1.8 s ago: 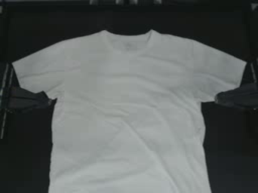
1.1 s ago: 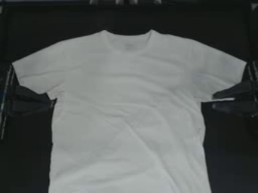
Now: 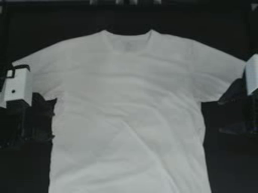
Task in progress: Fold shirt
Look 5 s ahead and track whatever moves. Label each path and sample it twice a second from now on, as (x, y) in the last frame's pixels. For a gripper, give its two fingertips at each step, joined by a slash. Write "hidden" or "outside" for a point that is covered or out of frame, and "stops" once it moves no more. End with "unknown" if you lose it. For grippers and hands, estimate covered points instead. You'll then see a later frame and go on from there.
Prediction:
left gripper: (56, 102)/(54, 137) (49, 132)/(49, 165) (46, 162)/(48, 188) (54, 185)/(56, 191) outside outside outside outside outside outside outside
right gripper: (218, 102)/(219, 130) (221, 132)/(222, 161) (221, 161)/(220, 187) (210, 185)/(210, 191) outside outside outside outside outside outside outside

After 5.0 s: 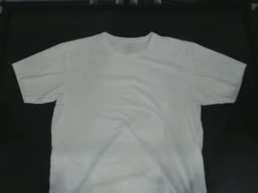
white t-shirt: (129, 115) (129, 114) (129, 112) (129, 93) (129, 87) (129, 82) (129, 77) (129, 74) stops
left gripper: outside outside (41, 191)/(42, 191) (46, 146)/(47, 148) (48, 98)/(48, 101) (53, 66)/(54, 69) (59, 43)/(60, 45) (59, 36)/(60, 39) (61, 33)/(62, 35) (67, 38)/(68, 41) (66, 35)/(73, 44)
right gripper: outside outside (217, 188)/(216, 191) (225, 142)/(224, 145) (219, 100)/(218, 102) (214, 64)/(212, 67) (208, 41)/(207, 44) (200, 33)/(198, 36) (193, 29)/(192, 32) (188, 33)/(187, 36) (189, 32)/(181, 38)

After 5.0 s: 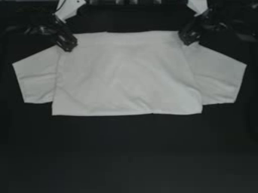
left gripper: (66, 35)/(74, 44) (60, 29)/(71, 39) (49, 37)/(58, 49) (40, 50)/(48, 64) (39, 63)/(46, 76) (40, 67)/(47, 80) (41, 70)/(48, 81) (39, 71)/(46, 82) (39, 72)/(46, 83) (41, 74)/(47, 82) (45, 76)/(47, 80)
right gripper: (189, 31)/(181, 38) (191, 23)/(180, 31) (202, 31)/(192, 42) (212, 42)/(204, 56) (219, 52)/(212, 65) (221, 56)/(215, 69) (221, 61)/(215, 73) (221, 64)/(215, 75) (221, 64)/(215, 75) (221, 62)/(215, 73) (223, 65)/(217, 76)

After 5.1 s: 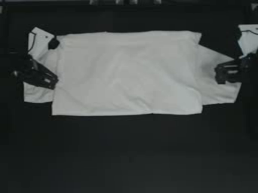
left gripper: (45, 77)/(47, 80) (45, 75)/(47, 78) (45, 74)/(47, 76) (47, 69)/(49, 71) (58, 60)/(60, 63) (78, 60)/(79, 62) (94, 64)/(96, 67) (107, 68)/(108, 71) (113, 71)/(115, 74) (112, 69)/(120, 75) (110, 55)/(127, 69)
right gripper: (224, 66)/(218, 76) (222, 69)/(218, 76) (220, 71)/(218, 75) (213, 68)/(212, 71) (202, 60)/(201, 62) (188, 56)/(186, 59) (171, 58)/(169, 61) (157, 61)/(155, 64) (154, 63)/(153, 66) (155, 62)/(149, 67) (160, 54)/(145, 64)

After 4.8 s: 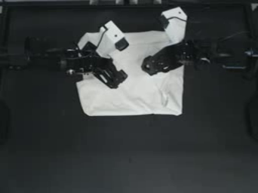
left gripper: (109, 64)/(126, 77) (112, 43)/(130, 58) (109, 49)/(123, 72) (105, 56)/(116, 85) (101, 65)/(106, 100) (92, 77)/(96, 113) (90, 81)/(93, 117) (92, 84)/(93, 117) (94, 87)/(94, 117) (95, 90)/(94, 113) (95, 95)/(95, 105)
right gripper: (158, 58)/(143, 67) (164, 49)/(149, 61) (168, 51)/(155, 68) (172, 52)/(161, 75) (173, 63)/(168, 93) (175, 73)/(172, 105) (177, 77)/(174, 109) (175, 80)/(174, 111) (174, 83)/(173, 112) (171, 90)/(170, 107) (170, 95)/(170, 103)

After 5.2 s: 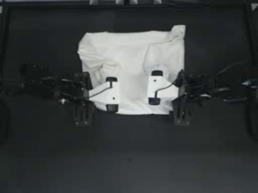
white t-shirt: (131, 72) (132, 71) (132, 78) (133, 92) (134, 109) (133, 117) (135, 110) (136, 106) (136, 104) stops
left gripper: (96, 98)/(96, 101) (96, 97)/(96, 100) (90, 107)/(90, 110) (84, 122)/(84, 125) (82, 137)/(83, 139) (82, 141)/(82, 144) (85, 121)/(86, 124) (88, 99)/(89, 102) (93, 91)/(94, 94) (94, 89)/(95, 93) (92, 82)/(97, 96)
right gripper: (170, 98)/(169, 101) (170, 96)/(170, 98) (174, 106)/(174, 109) (182, 120)/(181, 122) (189, 135)/(188, 138) (190, 139)/(189, 142) (188, 120)/(186, 123) (189, 99)/(188, 101) (187, 92)/(186, 95) (185, 89)/(183, 93) (186, 82)/(179, 92)

